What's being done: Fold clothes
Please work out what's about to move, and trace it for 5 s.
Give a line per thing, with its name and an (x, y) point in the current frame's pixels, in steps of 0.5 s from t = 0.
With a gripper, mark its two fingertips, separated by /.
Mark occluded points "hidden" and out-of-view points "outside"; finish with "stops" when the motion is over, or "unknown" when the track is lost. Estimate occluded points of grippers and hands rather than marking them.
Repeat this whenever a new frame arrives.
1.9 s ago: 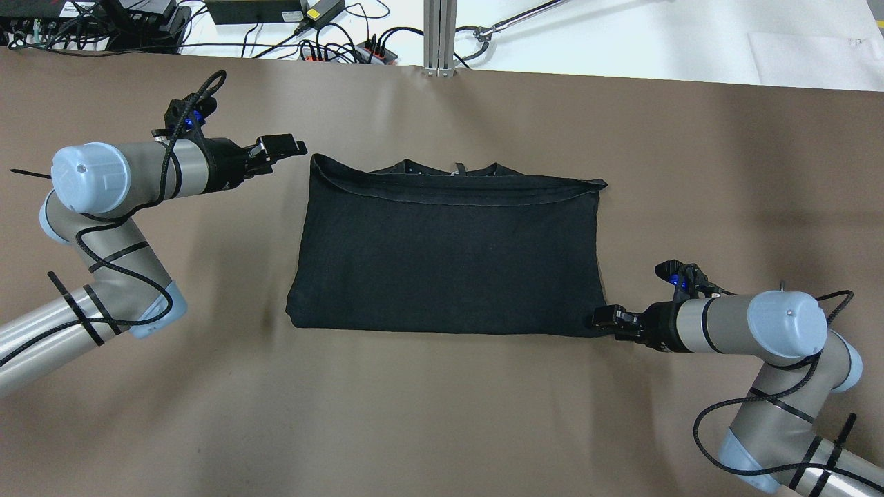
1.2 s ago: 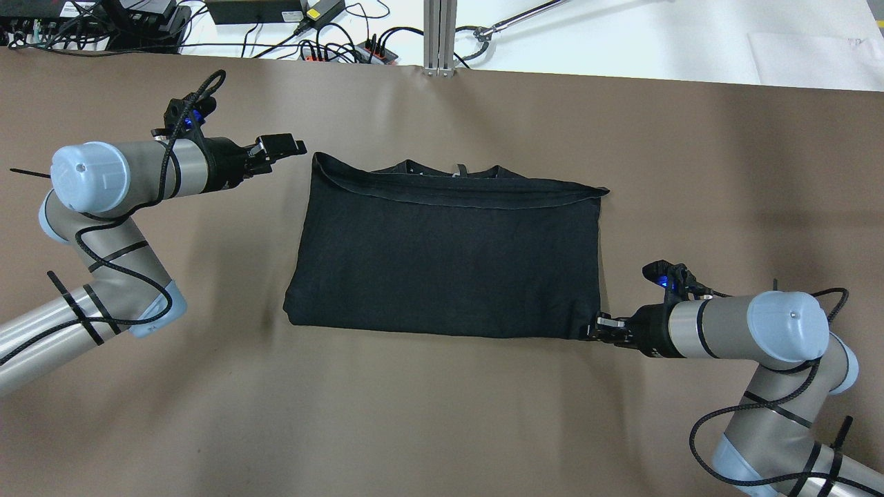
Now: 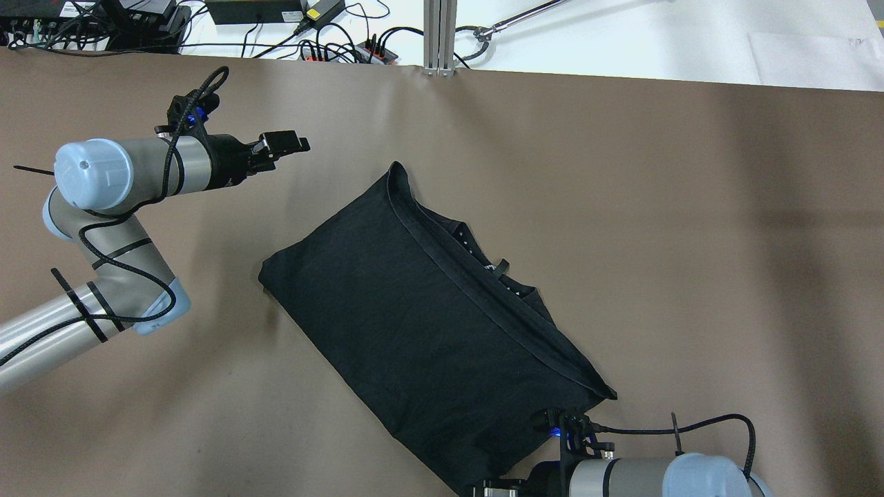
black T-shirt: (434, 331) (434, 331) (434, 331) (434, 331) (434, 331) (434, 331) (435, 331) (435, 329) (435, 321) (433, 292) (434, 279)
robot's left gripper: (277, 163)/(308, 145) (275, 171)/(308, 156) (260, 197)/(297, 184) (240, 261)/(277, 252) (244, 279)/(280, 271) (259, 276)/(295, 268) (268, 274)/(295, 268) (287, 271)/(288, 271) (303, 219)/(304, 219) (346, 150)/(347, 149) (384, 124)/(385, 124)
robot's right gripper: (466, 493)/(470, 494) (469, 416)/(502, 424) (520, 315)/(563, 325) (532, 288)/(576, 299) stops

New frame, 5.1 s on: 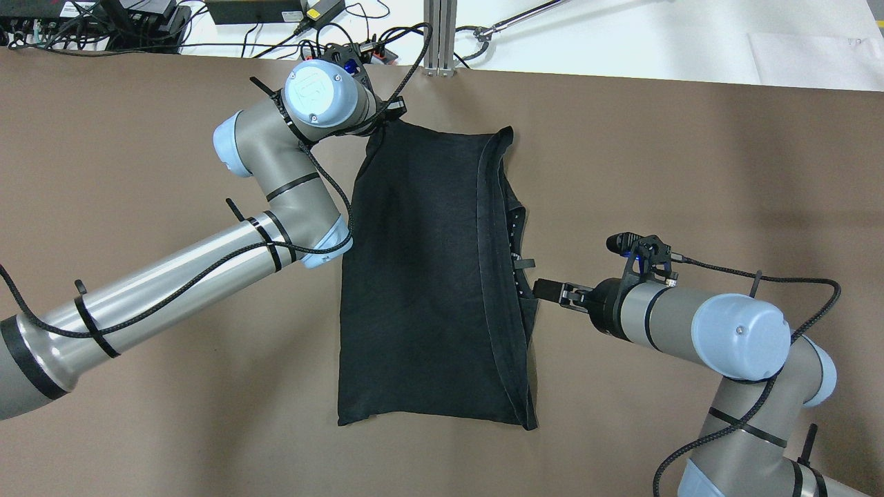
black T-shirt: (434, 277) (433, 278) (432, 279) (432, 279) (432, 279) (432, 279) (432, 279) (432, 279) (432, 279) (442, 277) (452, 275)
robot's left gripper: (381, 122)/(384, 122) (351, 105)/(387, 95) (337, 98)/(381, 87) (327, 103)/(370, 92) (324, 101)/(366, 91) stops
robot's right gripper: (536, 288)/(580, 300) (533, 293)/(578, 305) (507, 280)/(556, 284) (482, 242)/(527, 243) (478, 223)/(520, 226) (484, 224)/(522, 227) (491, 224)/(507, 225) (492, 222)/(502, 222) (494, 221)/(500, 222) (513, 218)/(514, 218) (560, 219)/(561, 219)

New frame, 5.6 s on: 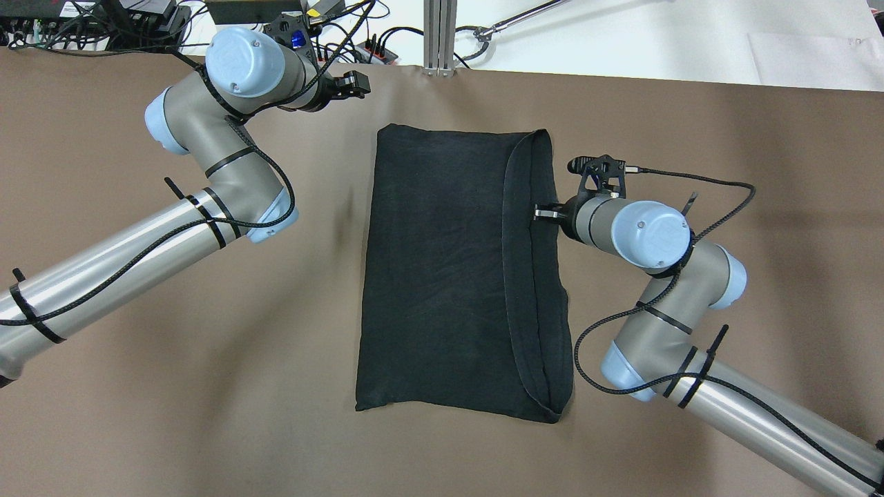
robot's right gripper: (536, 209)/(565, 212) (496, 177)/(540, 185) (489, 183)/(530, 188) (495, 198)/(527, 202) (511, 197)/(519, 197) (519, 198)/(521, 198) (515, 187)/(518, 187) (504, 160)/(519, 161) (505, 160)/(519, 160) (511, 161)/(517, 162) (526, 162)/(526, 162)

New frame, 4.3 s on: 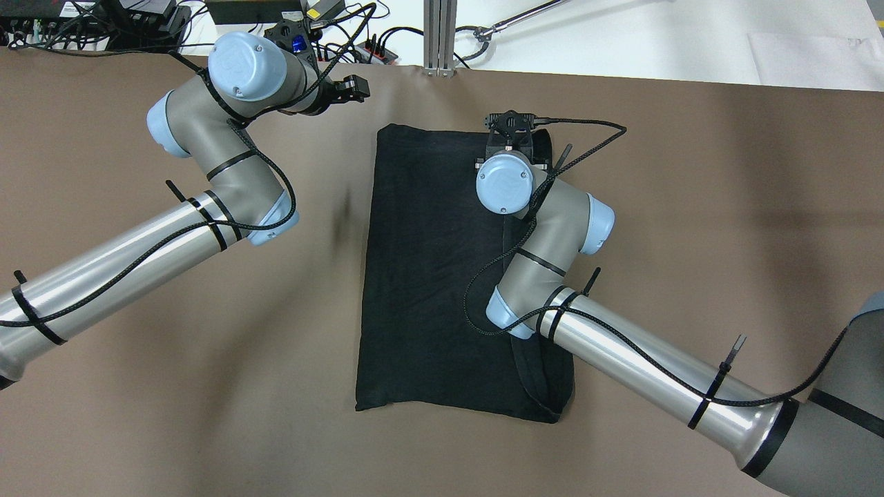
robot's right gripper: (507, 161)/(520, 162) (515, 159)/(515, 159) (549, 170)/(550, 170) (561, 167)/(562, 167) (569, 159)/(570, 159) (554, 155)/(579, 154) (527, 163)/(572, 162) (530, 215)/(577, 216) (529, 256)/(574, 259) (537, 264)/(567, 266) (554, 269)/(554, 269)

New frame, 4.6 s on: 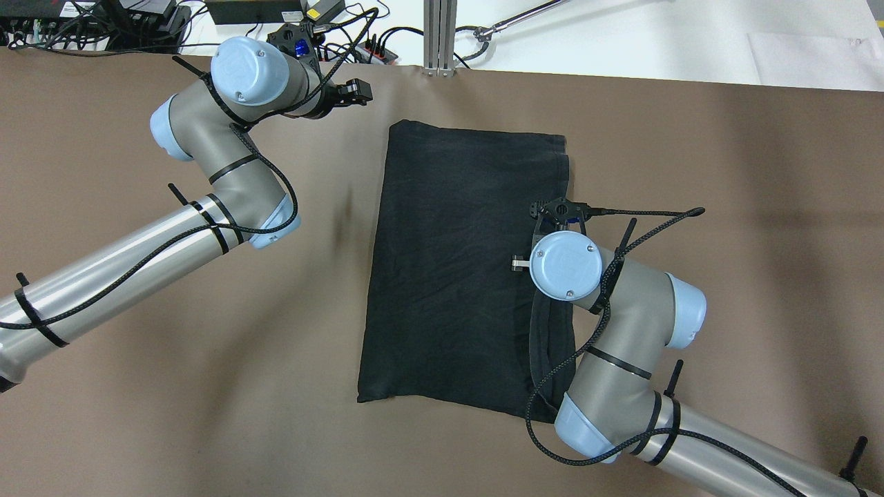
black T-shirt: (470, 269) (476, 273) (483, 277) stops
robot's right gripper: (540, 266)/(563, 268) (561, 271)/(562, 271) (589, 281)/(590, 281) (569, 273)/(602, 273) (529, 260)/(578, 267) (504, 292)/(549, 304) (530, 312)/(573, 325) (560, 332)/(601, 349) (560, 337)/(599, 363) (539, 368)/(578, 392) (518, 370)/(555, 393)

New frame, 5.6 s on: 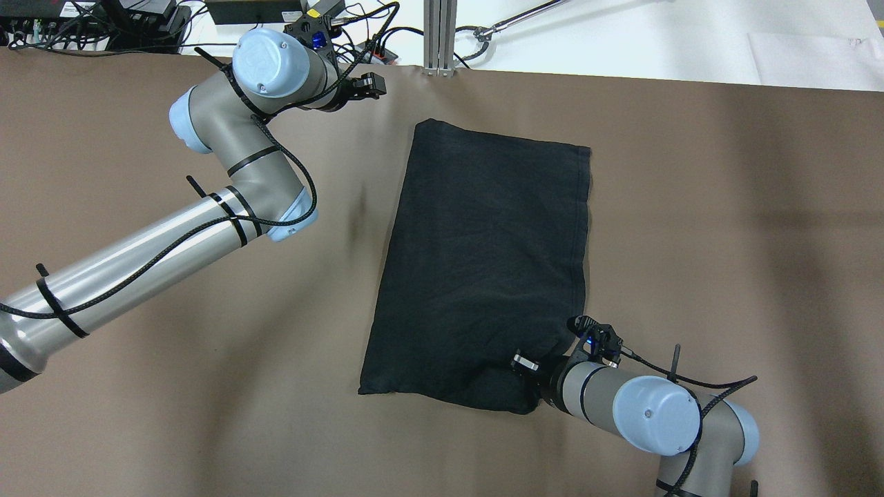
black T-shirt: (483, 271) (483, 269) (481, 268) (481, 268) (481, 268) (482, 268) (482, 268) (482, 268) (487, 286) (492, 307) (497, 327)
robot's left gripper: (334, 103)/(377, 94) (360, 106)/(402, 91) (357, 183)/(397, 161) (312, 282)/(350, 265) (328, 332)/(367, 318) (342, 359)/(382, 347) (351, 378)/(392, 367) (361, 377)/(388, 371) (389, 375)/(391, 374) (404, 388)/(407, 388) (419, 411)/(421, 411)
robot's right gripper: (514, 365)/(521, 369) (513, 359)/(516, 360) (506, 354)/(509, 356) (505, 354)/(508, 355) (505, 353)/(508, 354) (505, 352)/(508, 354) (507, 352)/(510, 353) (507, 352)/(510, 354) (505, 353)/(508, 355) (512, 405)/(515, 407) (516, 441)/(519, 443)

